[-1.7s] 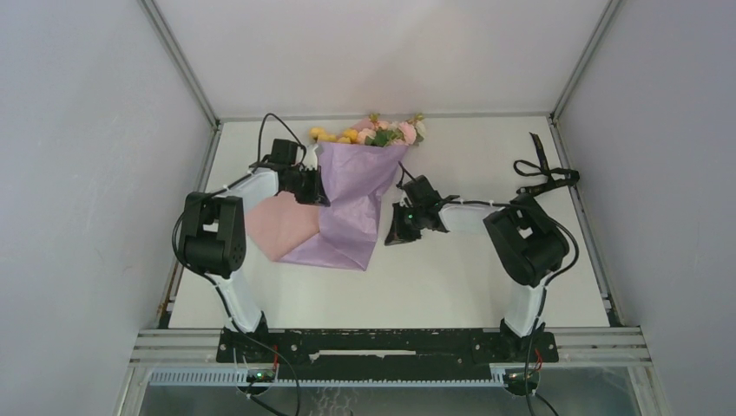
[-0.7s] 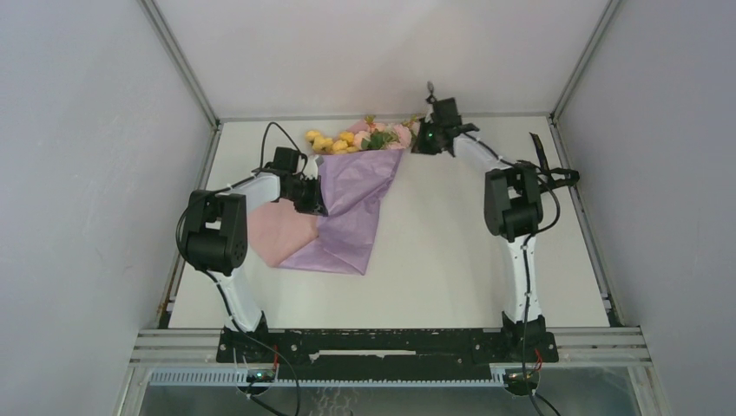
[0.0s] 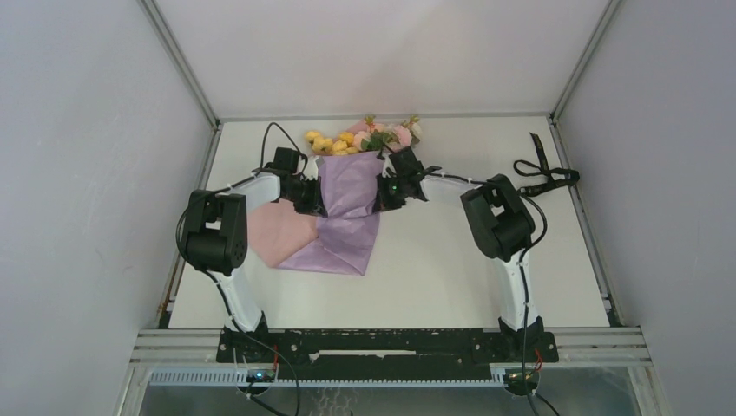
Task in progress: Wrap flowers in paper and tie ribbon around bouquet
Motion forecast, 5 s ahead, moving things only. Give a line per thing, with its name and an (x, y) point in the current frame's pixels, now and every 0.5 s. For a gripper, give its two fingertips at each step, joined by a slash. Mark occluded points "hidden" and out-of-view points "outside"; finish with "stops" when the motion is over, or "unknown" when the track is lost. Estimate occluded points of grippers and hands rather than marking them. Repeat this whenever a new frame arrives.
robot's left gripper: (327, 215)/(327, 215) (327, 215)/(327, 215) (328, 216)/(328, 216) (328, 216)/(328, 216) (329, 219)/(329, 219) (330, 221)/(330, 221) (330, 222)/(330, 222) (330, 222)/(330, 222) (330, 222)/(330, 222) (330, 222)/(330, 222) (308, 209)/(325, 208)
robot's right gripper: (376, 209)/(376, 209) (408, 186)/(414, 185) (381, 200)/(389, 204) (380, 211)/(380, 211) (401, 218)/(401, 218) (383, 187)/(383, 187) (401, 159)/(401, 159) (383, 183)/(383, 183) (406, 201)/(406, 201) (345, 243)/(345, 243) (348, 265)/(348, 265)

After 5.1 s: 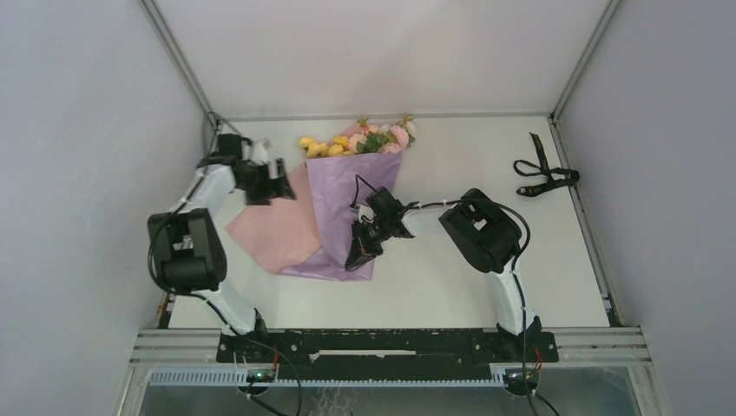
bunch of artificial flowers: (358, 159) (358, 159) (358, 159) (362, 157) (367, 156) (372, 154) stops
purple and pink wrapping paper: (323, 214) (323, 214) (330, 213) (343, 210) (355, 207) (365, 204) stops
robot's left gripper: (272, 203)/(295, 198) (240, 235)/(263, 219) (284, 220)/(284, 220) (327, 203)/(327, 203) (362, 199)/(362, 199) (369, 208)/(369, 208) (371, 199)/(371, 199) (395, 199)/(395, 199) (388, 198)/(388, 198) stops
robot's right gripper: (348, 265)/(348, 265) (348, 265)/(348, 265) (348, 265)/(348, 265) (349, 263)/(349, 263) (356, 260)/(356, 260) (378, 221)/(382, 222) (387, 217)/(387, 217) (378, 216)/(378, 216) (392, 220)/(393, 221) (388, 204)/(408, 204) (393, 229)/(393, 229)

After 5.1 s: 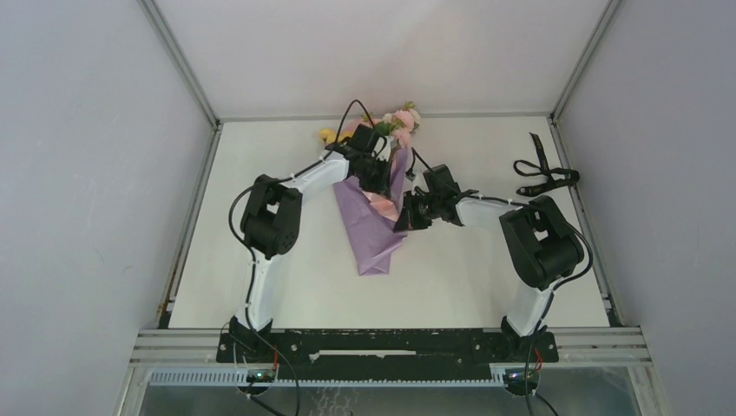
robot's left gripper: (387, 196)/(390, 197) (384, 164)/(391, 169) (392, 242)/(395, 248) (392, 245)/(395, 257) (393, 243)/(395, 258) (391, 249)/(392, 266) (390, 282)/(387, 299) (400, 246)/(402, 257) stops
robot's right gripper: (395, 229)/(395, 229) (404, 231)/(404, 231) (405, 229)/(407, 230) (432, 199)/(444, 206) (411, 181)/(420, 182) (409, 203)/(409, 203) (414, 203)/(414, 203) (416, 203)/(416, 203) (498, 128)/(526, 136) (526, 136)/(542, 146) (511, 158)/(526, 162)

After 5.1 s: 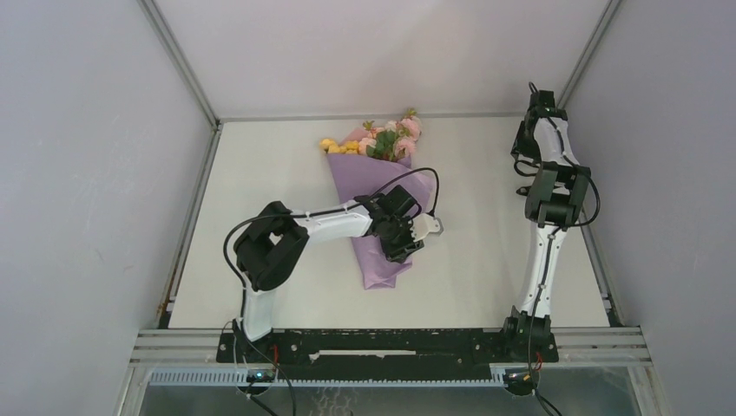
black ribbon: (544, 172) (541, 172) (530, 171) (529, 171) (529, 170) (541, 172) (553, 174) (506, 231) stops
robot's right gripper: (519, 160)/(532, 164) (511, 165)/(520, 166) (488, 168)/(495, 169) (483, 174)/(496, 173) (491, 174)/(491, 174) (578, 29)/(578, 29) (616, 7)/(616, 7) (505, 138)/(505, 138) (532, 112)/(551, 123) (473, 225)/(494, 230) (469, 271)/(487, 276)

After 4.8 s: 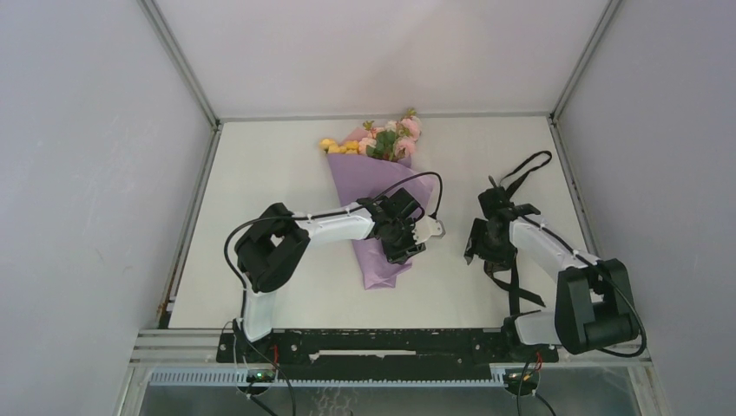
purple and pink wrapping paper: (379, 206) (379, 206) (379, 206) (375, 206) (369, 207) (369, 208) (372, 208) (376, 208) (381, 207) (385, 213) (382, 221)
black ribbon: (513, 234) (497, 237) (488, 238) (488, 238) (488, 238) (488, 238) (488, 238) (475, 241) (451, 246) (433, 233) (415, 217)
robot's left gripper: (400, 251)/(403, 263) (400, 251)/(403, 263) (401, 251)/(404, 263) (400, 251)/(403, 263) (398, 248)/(401, 262) (417, 240)/(428, 263) (420, 250)/(434, 271) (426, 270)/(426, 270) (373, 304)/(373, 304) (313, 264)/(313, 264) (302, 161)/(302, 161)
robot's right gripper: (471, 262)/(493, 269) (438, 266)/(438, 266) (437, 206)/(458, 217) (395, 198)/(413, 207) (387, 210)/(387, 210) (392, 209)/(392, 209) (396, 209)/(396, 209) (398, 207)/(398, 207) (401, 198)/(401, 198) (405, 192)/(405, 192) (397, 213)/(397, 213)

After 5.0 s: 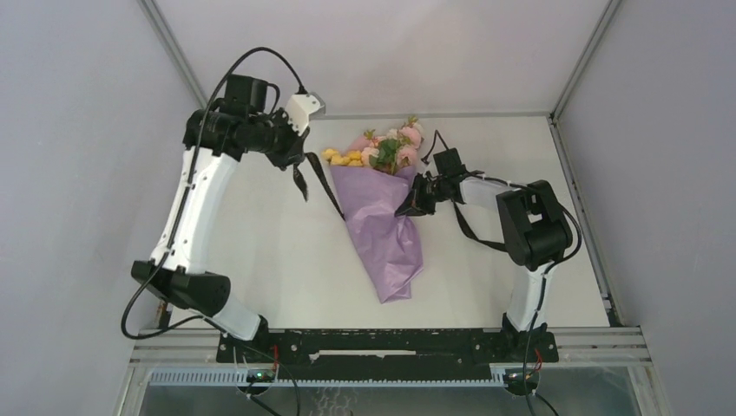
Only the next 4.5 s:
black ribbon: (414, 216) (427, 233) (437, 236) (426, 227) (414, 218) (403, 210) (386, 230) (380, 240) (375, 231) (377, 229)
robot's left gripper: (304, 159)/(304, 159) (383, 219)/(383, 219) (389, 231)/(389, 231) (391, 231)/(391, 231) (392, 231)/(392, 231) (391, 231)/(391, 231) (383, 229)/(383, 229) (376, 221)/(376, 221) (316, 203)/(316, 203) (351, 237)/(351, 237)
robot's right gripper: (396, 214)/(396, 214) (390, 221)/(392, 223) (429, 204)/(442, 211) (515, 242)/(523, 260) (520, 248)/(520, 248) (452, 145)/(452, 145) (392, 208)/(392, 208) (374, 230)/(374, 230) (371, 212)/(371, 212) (352, 202)/(352, 202)

